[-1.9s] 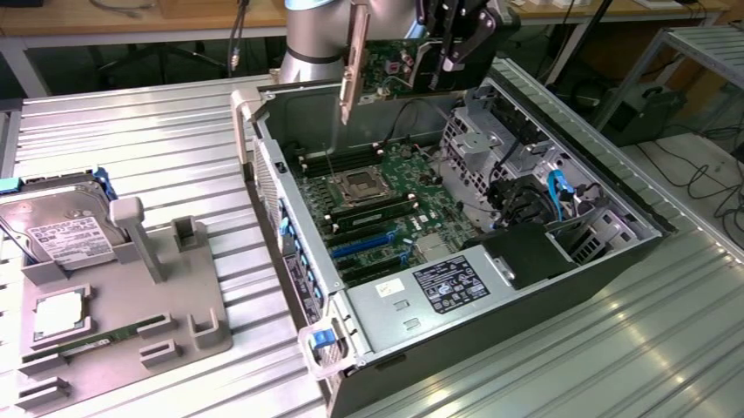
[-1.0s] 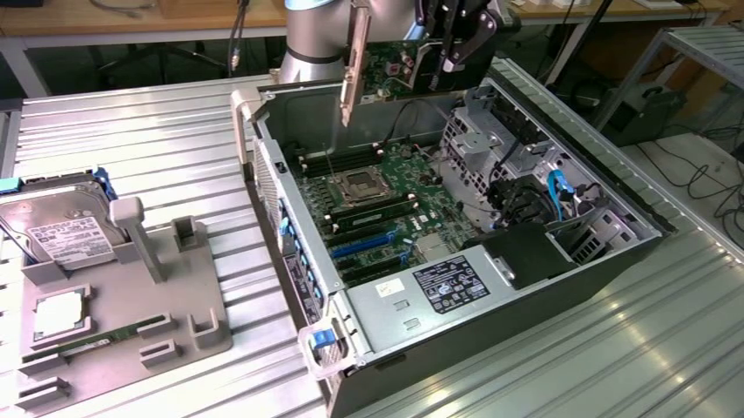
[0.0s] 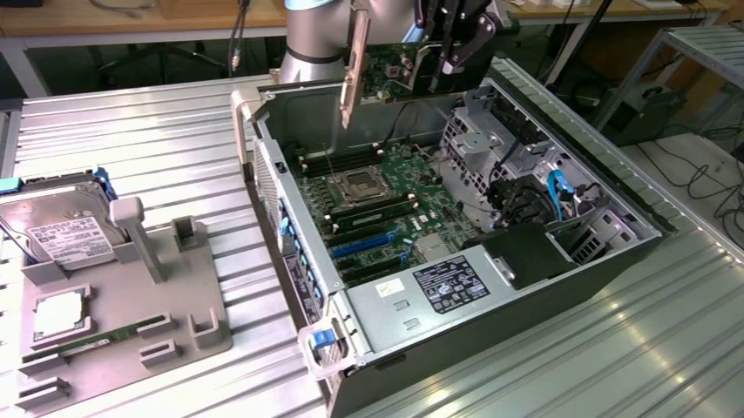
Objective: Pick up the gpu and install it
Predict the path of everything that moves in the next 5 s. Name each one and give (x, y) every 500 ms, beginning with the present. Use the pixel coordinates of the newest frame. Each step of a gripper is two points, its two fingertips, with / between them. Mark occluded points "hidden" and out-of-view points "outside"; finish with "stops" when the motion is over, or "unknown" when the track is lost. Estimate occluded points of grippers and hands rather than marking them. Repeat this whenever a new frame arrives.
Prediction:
green graphics card with black cooler: (416, 71) (416, 72) (415, 75) (414, 81) (414, 86) (414, 89) (413, 90) (413, 92) stops
gripper: (429, 79)/(438, 89) (429, 80)/(438, 90) (428, 83)/(437, 93) (427, 88)/(435, 99) (426, 95)/(434, 105) (426, 97)/(434, 107) (425, 98)/(434, 108) (425, 99)/(433, 109) stops

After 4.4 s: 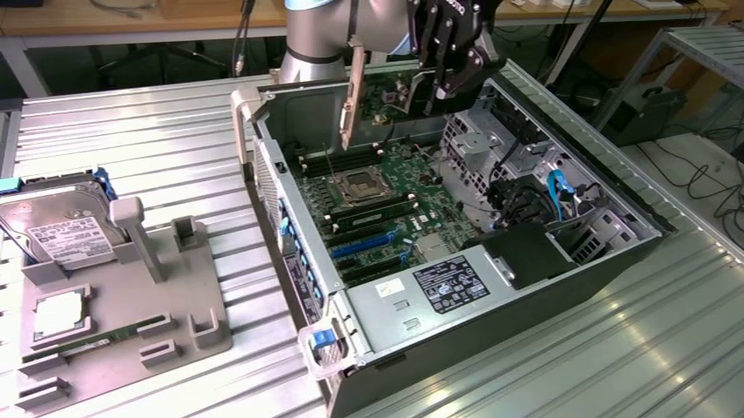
green graphics card with black cooler: (412, 95) (412, 97) (411, 98) (410, 100) (410, 101) (410, 103) (409, 104) (409, 106) stops

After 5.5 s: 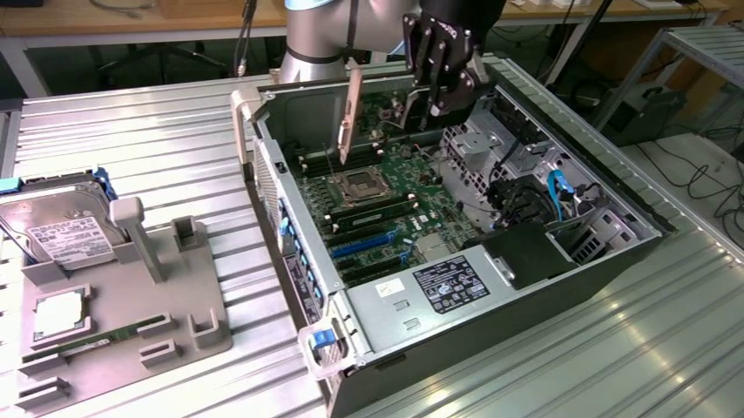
green graphics card with black cooler: (407, 111) (406, 113) (406, 114) (406, 116) (406, 118) (406, 120) (405, 121) stops

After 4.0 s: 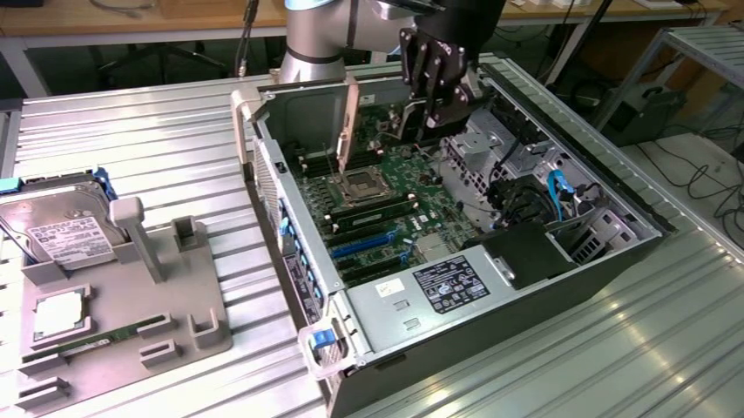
green graphics card with black cooler: (403, 124) (403, 126) (403, 127) (402, 128) (402, 129) (402, 131) (401, 132) (401, 134) (400, 136) (398, 141) (396, 147)
gripper: (416, 127)/(424, 137) (416, 128)/(424, 138) (416, 129)/(423, 139) (416, 130)/(423, 140) (415, 132)/(423, 142) (415, 133)/(422, 143) (414, 135)/(422, 145) (414, 136)/(421, 145) (414, 137)/(421, 147) (413, 138)/(420, 148) (411, 147)/(418, 156)

